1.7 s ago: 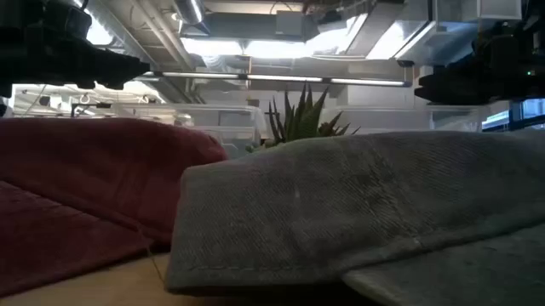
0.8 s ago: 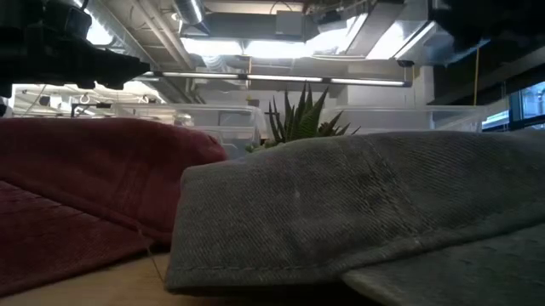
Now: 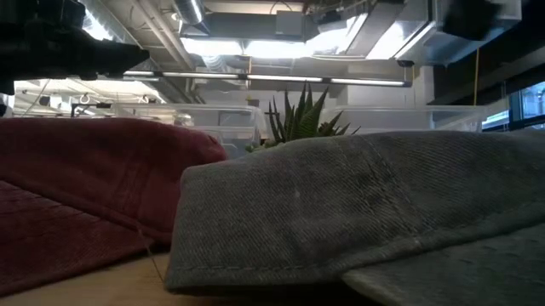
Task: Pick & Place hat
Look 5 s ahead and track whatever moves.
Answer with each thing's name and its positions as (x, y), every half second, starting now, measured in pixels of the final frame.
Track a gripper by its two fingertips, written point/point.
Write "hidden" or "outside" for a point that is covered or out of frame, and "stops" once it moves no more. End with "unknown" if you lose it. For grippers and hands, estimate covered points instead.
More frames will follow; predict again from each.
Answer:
red baseball cap: hidden hidden hidden hidden hidden hidden (534, 120) (498, 72) (442, 24) (400, 62) (390, 101)
robot's right gripper: outside/(465, 33) outside outside outside outside outside outside outside outside (395, 12)/(395, 12) (378, 79)/(377, 78)

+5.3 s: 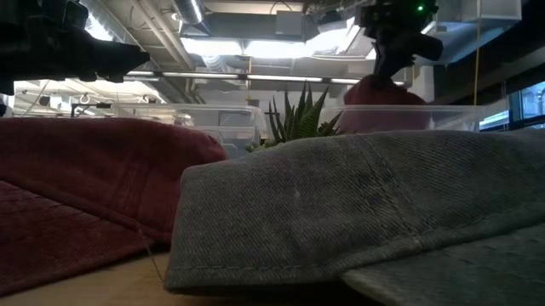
red baseball cap: (382, 119) (376, 139) (373, 146) (371, 151) stops
robot's left gripper: (151, 58)/(142, 53) (151, 58)/(142, 53) (151, 58)/(142, 53) (151, 58)/(142, 53) (149, 54)/(139, 40) (123, 77)/(117, 57) (17, 95)/(34, 75) outside outside outside outside
robot's right gripper: (374, 87)/(374, 87) (360, 114)/(359, 113) (353, 116)/(347, 111) (347, 70)/(345, 68) (370, 51)/(369, 54) (366, 46)/(367, 49) (365, 48)/(367, 50) (362, 72)/(362, 71) (362, 74)/(362, 73) (358, 69)/(358, 67) (354, 64)/(355, 63)

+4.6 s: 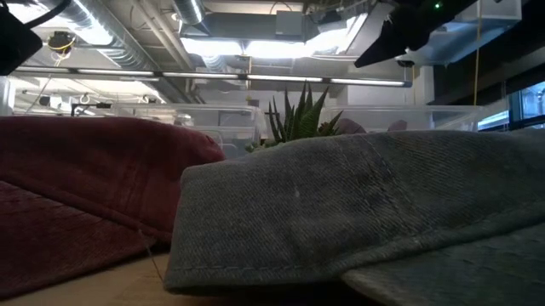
gray baseball cap: hidden hidden hidden hidden hidden (111, 61) (186, 25) (216, 21) (245, 16) (251, 15) (253, 13)
robot's left gripper: outside outside outside outside outside (61, 52)/(61, 52) (168, 25)/(168, 25) outside outside outside outside
robot's right gripper: (356, 66)/(356, 64) (354, 64)/(355, 63) (354, 64)/(355, 63) (354, 64)/(355, 62) (350, 56)/(351, 55) (342, 42)/(346, 46) (340, 29)/(342, 43) (319, 29)/(319, 43) (296, 11)/(295, 23) (293, 17)/(294, 31) (292, 2)/(291, 16)

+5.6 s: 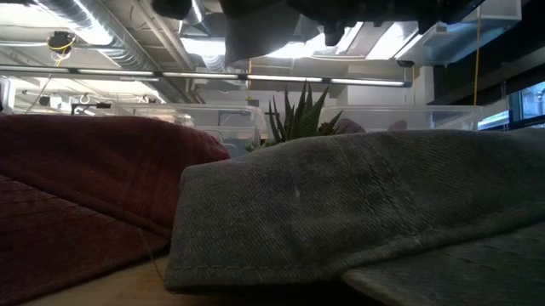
gray baseball cap: (259, 20) (263, 23) (260, 36) (260, 36) (260, 36) (258, 36) (257, 35) (251, 36) (228, 50) (201, 74) (184, 100)
robot's left gripper: outside/(226, 1) outside outside outside outside outside outside outside (217, 10)/(217, 10) (204, 38)/(204, 38) (194, 75)/(194, 75)
robot's right gripper: (291, 2)/(291, 3) (291, 10)/(291, 11) (297, 26)/(296, 27) (299, 28)/(298, 29) (298, 27)/(297, 27) (298, 27)/(297, 28) (298, 27)/(297, 28) (302, 16)/(298, 23) (317, 42)/(318, 49) (329, 67)/(329, 74) (331, 69)/(331, 76)

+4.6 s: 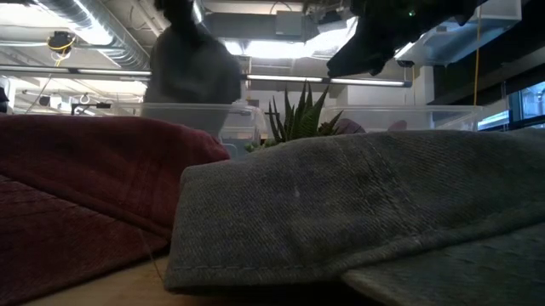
gray baseball cap: (192, 83) (182, 104) (178, 112) (175, 116) (175, 117) (177, 119) (179, 122) (184, 127) (200, 140) stops
robot's left gripper: (198, 47)/(198, 47) (191, 75)/(191, 75) (177, 93)/(177, 93) (175, 92)/(176, 93) (172, 88)/(177, 92) (172, 84)/(180, 90) (188, 64)/(196, 67) (217, 56)/(223, 54) (219, 53)/(223, 52) (218, 55)/(216, 48) (211, 75)/(199, 63)
robot's right gripper: (329, 67)/(330, 74) (332, 71)/(332, 78) (333, 72)/(332, 79) (334, 74)/(334, 80) (336, 77)/(335, 83) (337, 78)/(336, 84) (337, 79)/(336, 84) (356, 99)/(354, 104) (356, 98)/(354, 103) (355, 97)/(353, 103) (351, 94)/(349, 99)

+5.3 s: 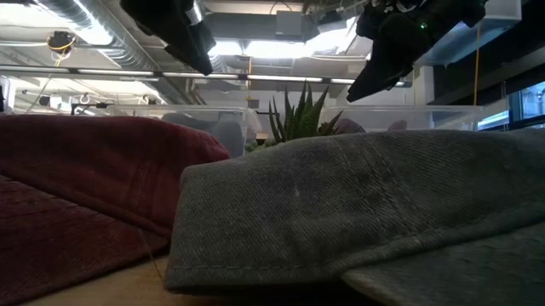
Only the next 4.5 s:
red baseball cap: (99, 196) (99, 196) (99, 196) (148, 143) (229, 57) (263, 33) (264, 29) (275, 44) (317, 39) (365, 45)
robot's left gripper: (206, 74)/(191, 58) (149, 125)/(118, 115) (129, 177)/(102, 175) (168, 62)/(168, 62) outside outside outside outside outside outside
robot's right gripper: (351, 93)/(349, 99) (350, 93)/(349, 99) (352, 90)/(349, 97) (343, 53)/(336, 69) outside outside outside outside outside outside

